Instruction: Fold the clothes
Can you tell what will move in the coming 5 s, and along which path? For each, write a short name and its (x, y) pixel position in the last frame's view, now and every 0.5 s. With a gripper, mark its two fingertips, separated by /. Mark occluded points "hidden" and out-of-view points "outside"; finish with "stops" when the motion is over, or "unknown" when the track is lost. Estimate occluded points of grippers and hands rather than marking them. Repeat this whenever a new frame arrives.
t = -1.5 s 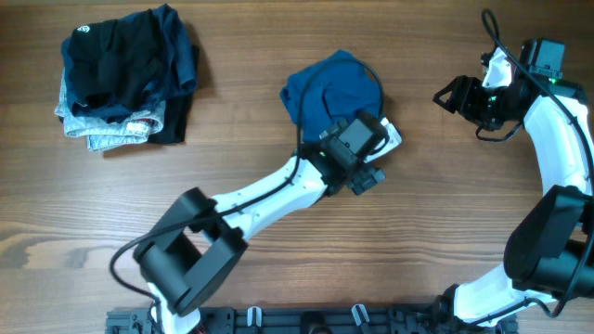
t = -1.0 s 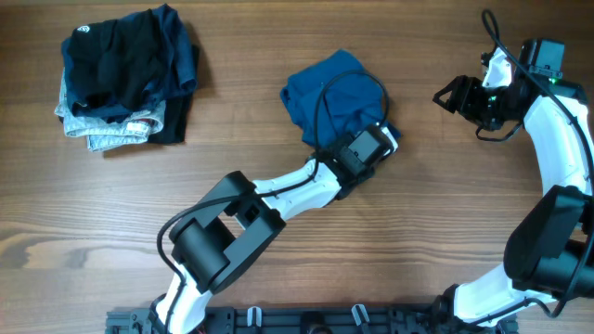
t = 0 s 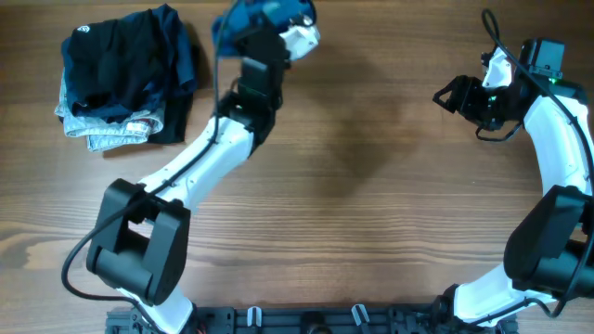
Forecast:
folded blue shirt: (262, 21) (204, 17) (146, 13) (113, 14) (118, 29) (121, 45) (121, 47) (121, 50) (127, 50) stops
robot's left gripper: (260, 13)/(260, 14) outside outside outside (102, 67)/(103, 68) (86, 71)/(134, 84) (83, 34)/(129, 31) (139, 17)/(148, 14) (164, 42)/(172, 39) outside (96, 25)/(135, 25)

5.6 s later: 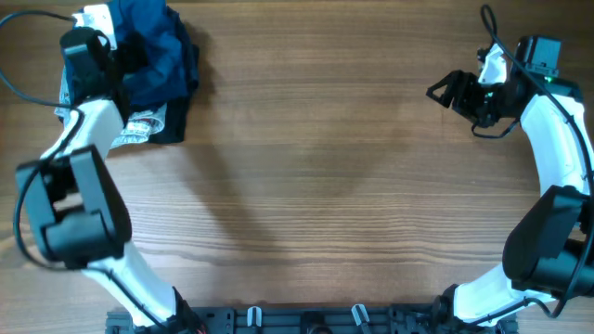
robot's left gripper: (87, 40)/(133, 36) (58, 57)/(121, 48) (82, 135)/(147, 127) (85, 139)/(148, 131) (84, 141)/(148, 134) (104, 162)/(172, 166) (139, 167)/(194, 171) (147, 172)/(198, 173) (153, 177)/(201, 177) stops
robot's right gripper: (429, 91)/(453, 104) (468, 17)/(508, 27) (478, 19)/(524, 26) stops

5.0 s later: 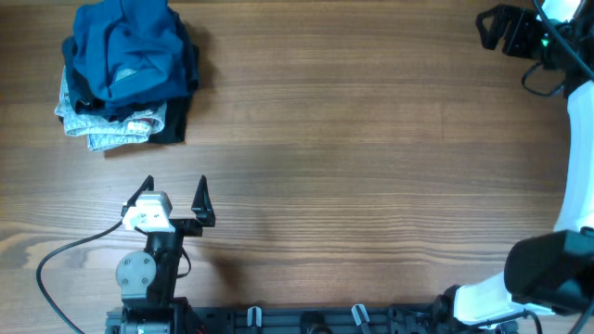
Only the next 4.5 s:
robot's right gripper: (479, 18)/(526, 25) (468, 30)/outside (422, 117)/(489, 87) (407, 171)/(463, 150) (403, 175)/(453, 160) (410, 176)/(457, 171) stops

